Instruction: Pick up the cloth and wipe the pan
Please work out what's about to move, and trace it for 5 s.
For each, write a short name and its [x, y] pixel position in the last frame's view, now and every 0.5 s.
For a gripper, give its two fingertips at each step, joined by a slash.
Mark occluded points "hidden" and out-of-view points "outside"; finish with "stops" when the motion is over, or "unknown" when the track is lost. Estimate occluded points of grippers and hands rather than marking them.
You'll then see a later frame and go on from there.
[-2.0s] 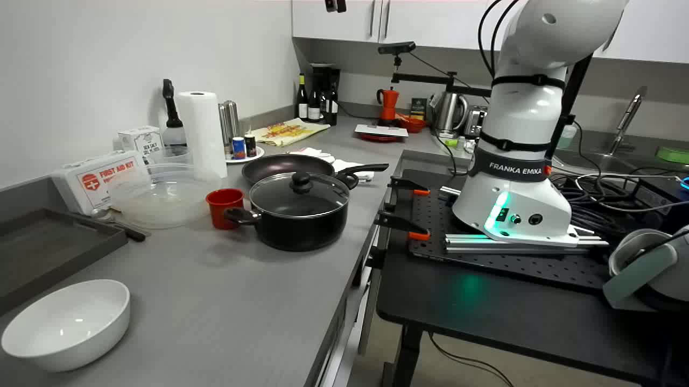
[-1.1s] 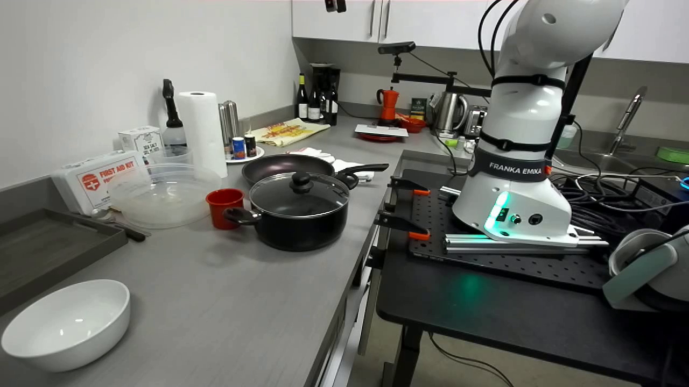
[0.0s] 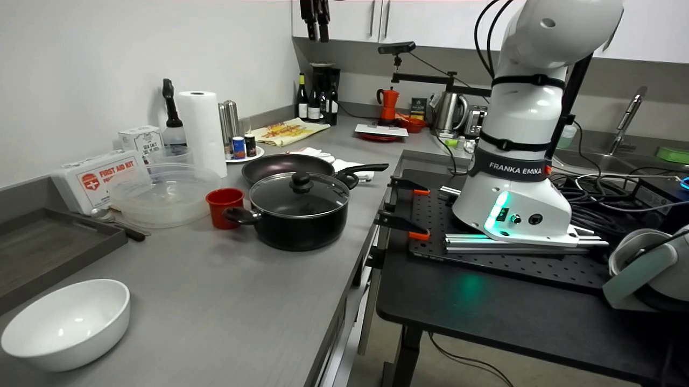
gripper: [324, 43]/[314, 44] [318, 76]/[306, 75] [310, 103]/[292, 97] [309, 120]/[288, 110] [315, 131]/[293, 120] [322, 142]/[300, 132] [330, 148]/[310, 140] [338, 154]/[318, 149] [342, 166]/[322, 163] [352, 171]/[332, 169] [358, 171]/[339, 169]

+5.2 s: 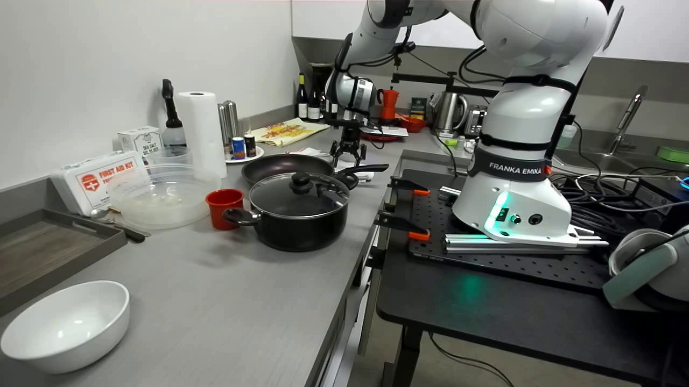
white cloth with red stripes: [350, 170] [350, 170] [350, 170] [350, 170] [350, 170] [352, 170] [352, 169] [347, 165] [342, 161] [330, 144] [296, 122]
gripper: [356, 170]/[336, 168] [351, 164]/[332, 161] [341, 164]/[321, 161] [342, 172]/[321, 170] [344, 175]/[324, 173] [349, 175]/[328, 173] [347, 175]/[333, 174] [340, 172]/[336, 172] [333, 157]/[331, 157] [326, 134]/[324, 134] [298, 110]/[295, 109]

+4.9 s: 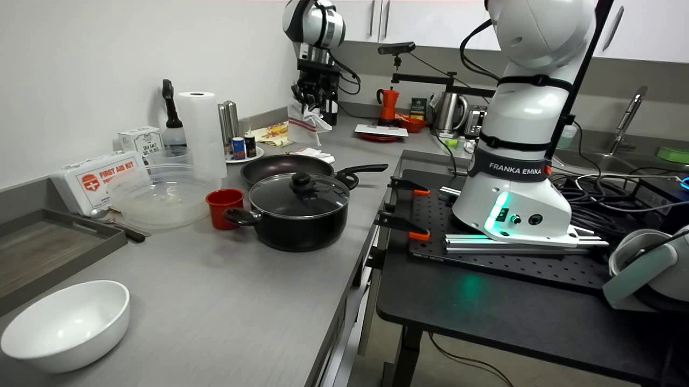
white cloth with red stripes: [308, 125] [263, 116] [246, 137] [263, 152] [273, 162] [274, 166] [275, 171] [275, 173] [275, 174] [273, 173] [269, 171]
gripper: [308, 116]/[305, 116] [268, 104]/[266, 104] [254, 122]/[252, 122] [275, 142]/[273, 142] [289, 159]/[287, 159] [293, 171]/[291, 171] [287, 174]/[285, 174] [284, 179]/[280, 180] [282, 181]/[278, 181] [276, 177]/[275, 177] [270, 175]/[268, 175]

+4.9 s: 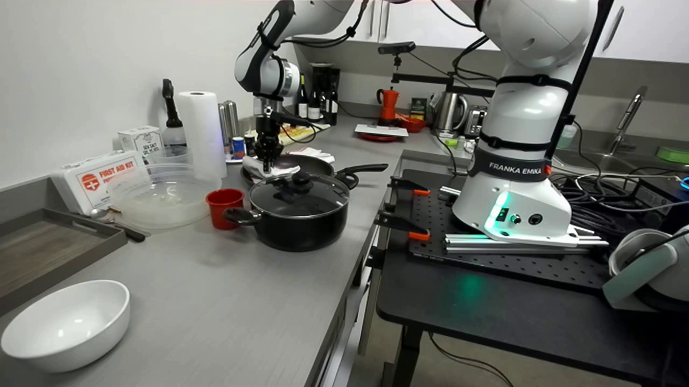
white cloth with red stripes: [269, 171] [268, 173] [268, 173] [268, 172] [268, 172] [269, 172] [274, 172] [283, 171] [295, 170] [309, 169] [310, 169]
gripper: [270, 174]/[269, 174] [268, 179]/[267, 179] [267, 182]/[265, 182] [267, 181]/[265, 182] [269, 183]/[267, 183] [269, 184]/[268, 184] [273, 184]/[271, 184] [282, 184]/[280, 184] [293, 183]/[292, 183] [306, 183]/[305, 183] [309, 183]/[307, 183]

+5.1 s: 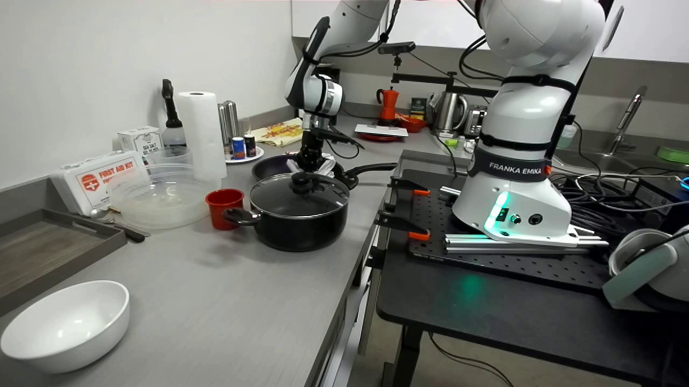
white cloth with red stripes: [310, 169] [290, 171] [276, 174] [283, 172] [305, 169] [304, 169] [303, 169] [303, 169] [302, 169] [296, 170] [290, 171]
black frying pan: [305, 170] [293, 173] [291, 174] [297, 173] [314, 168] [314, 168] [311, 168] [308, 169] stops
gripper: [308, 183]/[307, 183] [289, 187]/[288, 187] [277, 191]/[276, 191] [284, 189]/[282, 189] [305, 182]/[303, 182] [301, 183]/[300, 184] [284, 189]/[283, 189] [286, 188]/[285, 188] [304, 181]/[303, 182] [309, 180]/[308, 180] [293, 185]/[292, 185]

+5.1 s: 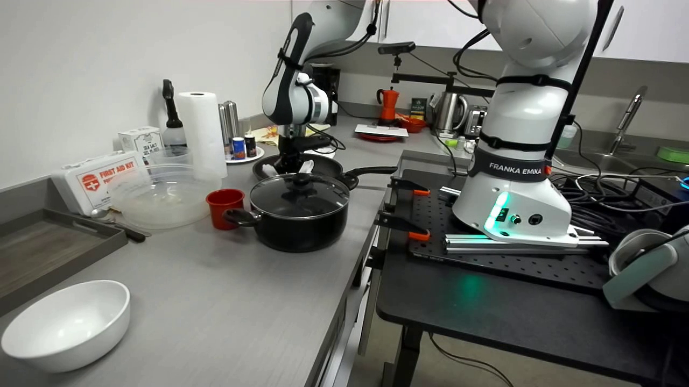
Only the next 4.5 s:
white cloth with red stripes: [289, 171] [298, 170] [307, 169] [312, 168] [318, 168] [321, 164] [322, 159] [324, 153] [334, 149] [344, 146]
gripper: [288, 187]/[287, 187] [287, 188]/[286, 188] [304, 182]/[303, 182] [310, 180]/[308, 180] [322, 177]/[321, 178] [325, 172]/[324, 173] [323, 162]/[322, 162] [335, 149]/[334, 149] [354, 141]/[353, 141] [362, 142]/[360, 142]

